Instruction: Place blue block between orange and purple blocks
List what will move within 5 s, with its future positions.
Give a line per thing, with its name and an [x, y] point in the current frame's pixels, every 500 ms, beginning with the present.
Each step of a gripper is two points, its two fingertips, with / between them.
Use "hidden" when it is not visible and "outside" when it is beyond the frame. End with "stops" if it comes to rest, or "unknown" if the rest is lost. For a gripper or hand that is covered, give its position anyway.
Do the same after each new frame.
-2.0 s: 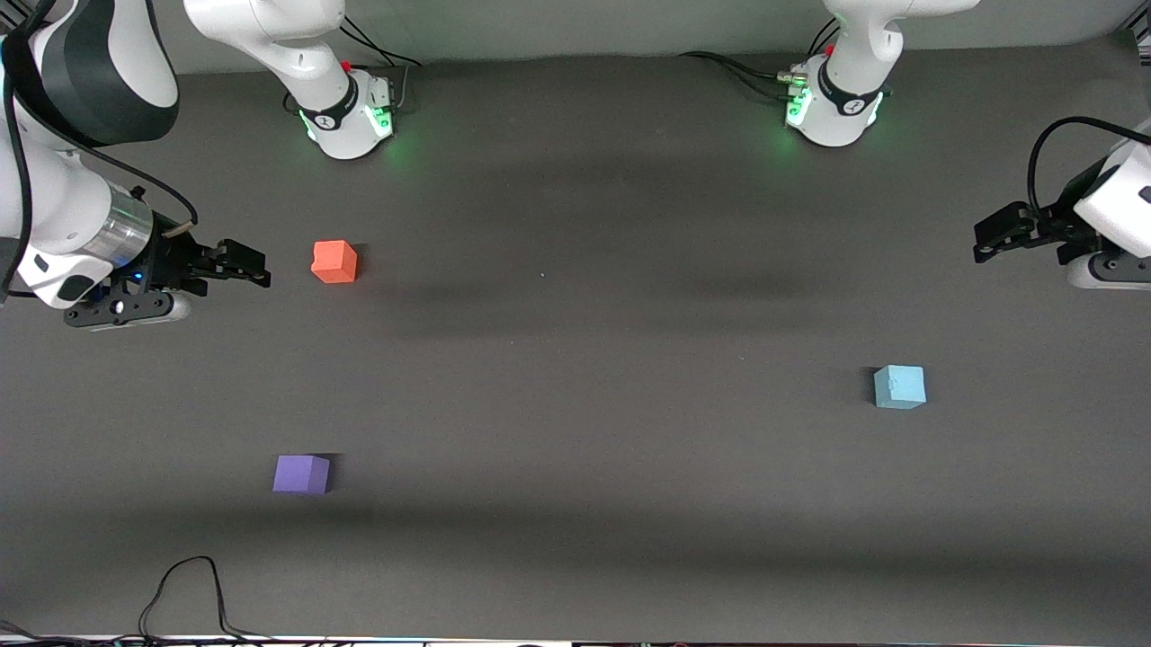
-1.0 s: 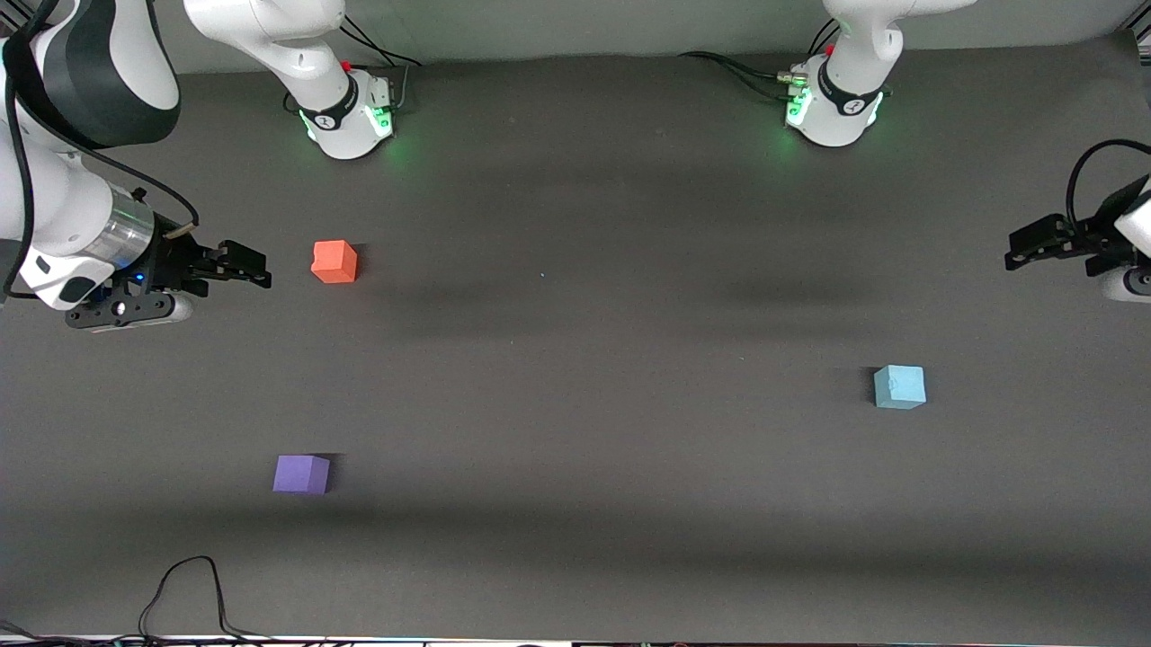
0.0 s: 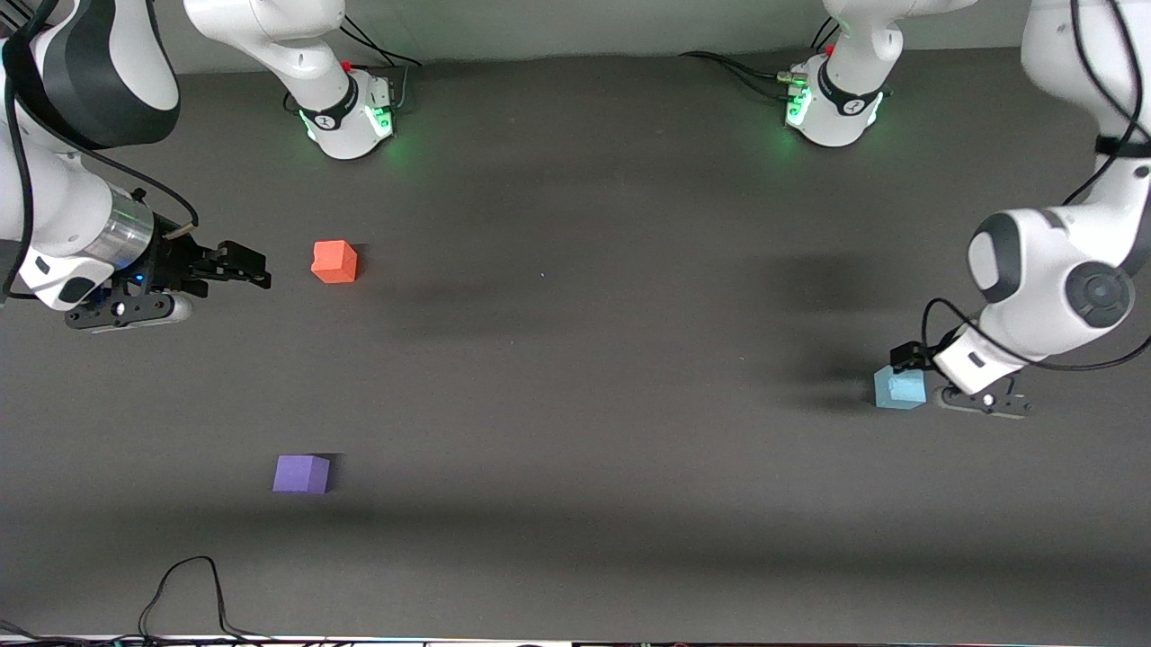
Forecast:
light blue block: [899, 386] [899, 386] [905, 378] [915, 362] [925, 346] [741, 317] [589, 300] [549, 322] stops
robot's left gripper: [898, 369]/[952, 376] [880, 389]/[931, 395] [881, 390]/[917, 395] [891, 392]/[919, 395] [916, 354]/[949, 355] [704, 319]/[738, 314] [552, 309]/[581, 305] [535, 329]/[561, 325] [534, 336]/[563, 332] [524, 334]/[572, 328] [627, 370]/[684, 359]
robot's right gripper: [209, 291]/[268, 282] [209, 291]/[267, 283] [209, 291]/[267, 283] [210, 292]/[268, 284] [211, 292]/[269, 284] [211, 292]/[269, 284] [211, 292]/[269, 284] [212, 292]/[269, 284] [212, 293]/[269, 284] [212, 293]/[270, 284] [271, 279]/[330, 273]

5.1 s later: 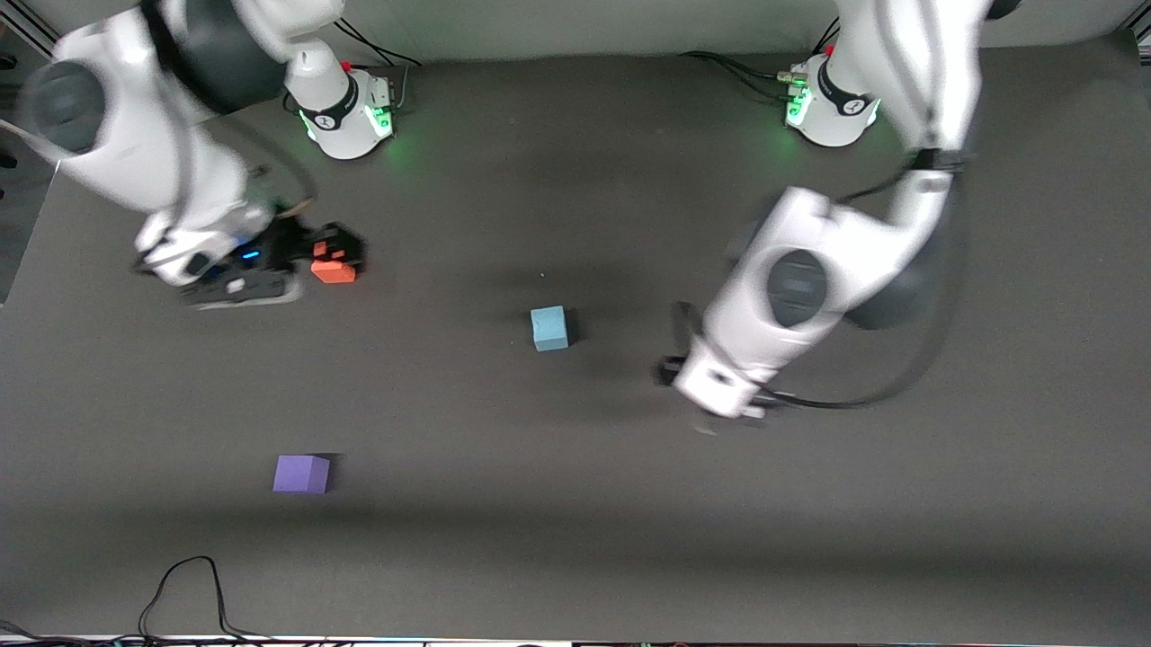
light blue block: [549, 327] [549, 327] [549, 327] [549, 327] [549, 327] [549, 327] [549, 327] [547, 327] [482, 297] [417, 268] [353, 302]
robot's left gripper: [677, 380]/[734, 369] [882, 343]/[944, 335] [960, 287]/[1031, 287] [987, 257]/[1062, 260] [974, 253]/[1049, 258] stops
robot's right gripper: [305, 269]/[365, 265] [498, 229]/[559, 234] [507, 243]/[568, 239] [511, 275]/[566, 262] [509, 303]/[560, 293] [518, 330]/[564, 325] [524, 333]/[568, 330] [531, 336]/[558, 335] [495, 313]/[526, 313] [397, 271]/[434, 267] [219, 300]/[253, 294]

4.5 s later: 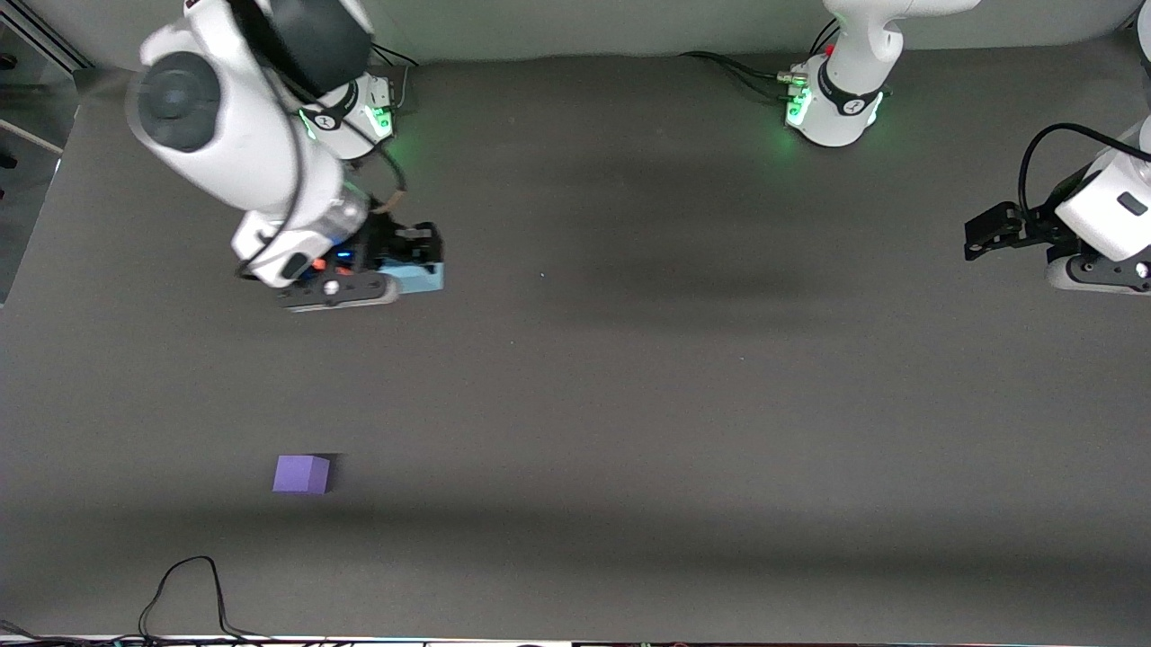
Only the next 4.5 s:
light blue block: [415, 268] [352, 302] [288, 336] [264, 363] [303, 375] [309, 360] stops
robot's right gripper: [394, 271]/[431, 267] [216, 300]/[250, 294] [187, 327]/[217, 322] [258, 383]/[282, 380] [293, 380]/[318, 378] [298, 364]/[322, 362] [299, 365]/[330, 363] [295, 364]/[336, 362] [261, 359]/[306, 351] [183, 344]/[239, 328]

